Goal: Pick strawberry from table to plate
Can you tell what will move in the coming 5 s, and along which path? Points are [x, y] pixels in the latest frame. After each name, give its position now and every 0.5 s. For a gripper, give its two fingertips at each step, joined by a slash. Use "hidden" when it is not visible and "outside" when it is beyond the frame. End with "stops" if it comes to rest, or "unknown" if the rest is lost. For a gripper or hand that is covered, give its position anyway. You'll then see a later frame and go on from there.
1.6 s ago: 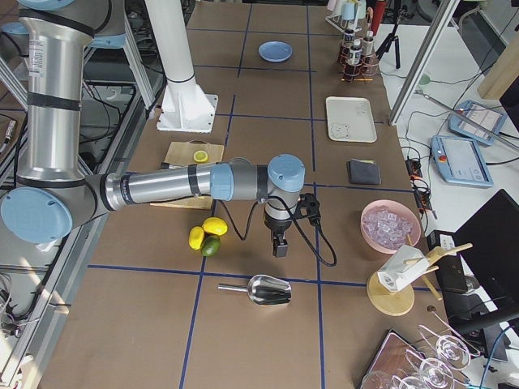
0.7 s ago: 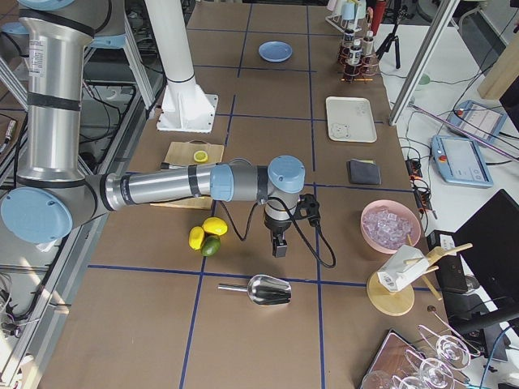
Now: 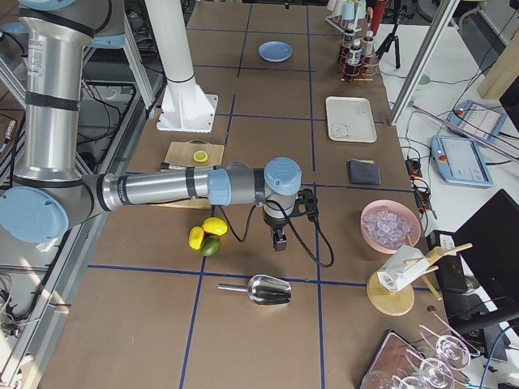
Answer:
blue plate: [275, 51] [275, 51] [275, 51] [275, 61] [274, 75] [273, 88] [271, 100] [268, 112] stops
robot's left gripper: [292, 12]/[286, 17] [285, 36]/[280, 41] [280, 45]/[276, 49] [278, 49]/[277, 50] [279, 58]/[279, 58] [265, 91]/[265, 91] [263, 104]/[263, 104] [266, 105]/[266, 105] [265, 103]/[265, 104] [264, 96]/[265, 99] [265, 95]/[265, 98]
robot's right gripper: [271, 218]/[276, 245] [271, 216]/[277, 242] [271, 216]/[277, 242] [273, 215]/[279, 240] [273, 213]/[280, 239] [271, 216]/[277, 241] [270, 216]/[276, 242] [270, 216]/[276, 242] [270, 216]/[275, 241] [273, 210]/[275, 233] [273, 203]/[273, 224]

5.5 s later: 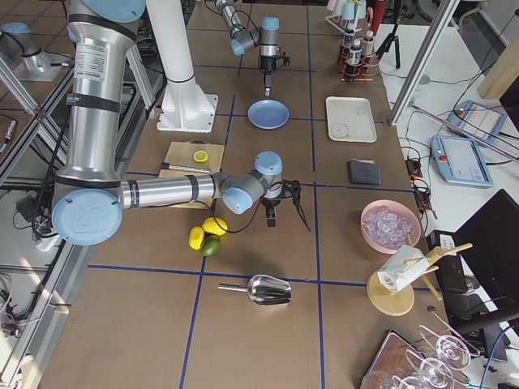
robot's left gripper: [265, 95]/[266, 97] [265, 94]/[266, 97] [265, 94]/[266, 97] [265, 93]/[266, 95] [266, 89]/[266, 91] [275, 69]/[277, 69] [289, 50]/[292, 49] stops
robot's right gripper: [271, 205]/[271, 225] [271, 206]/[272, 224] [272, 208]/[273, 222] [272, 205]/[272, 212] [278, 165]/[277, 172] [273, 122]/[271, 127] [269, 105]/[267, 110] [271, 109]/[269, 114] [272, 113]/[269, 118] [273, 105]/[267, 118] [273, 115]/[266, 131]

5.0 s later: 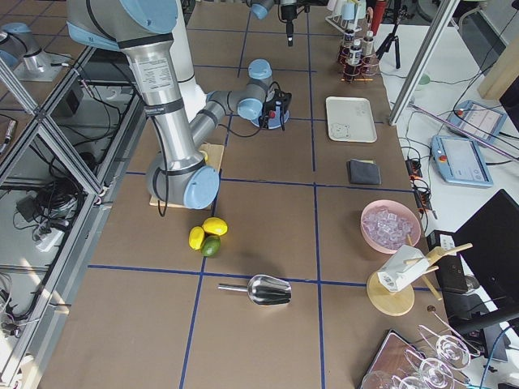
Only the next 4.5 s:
robot's left gripper: [291, 47]/[289, 48] [295, 30]/[289, 34] [298, 12]/[291, 18] [293, 4]/[286, 9] [292, 2]/[287, 6] [290, 0]/[285, 5] stops
robot's right gripper: [272, 118]/[266, 135] [273, 163]/[272, 182] [274, 211]/[277, 235] [268, 240]/[272, 268] [277, 235]/[281, 263] [280, 229]/[284, 257] stops

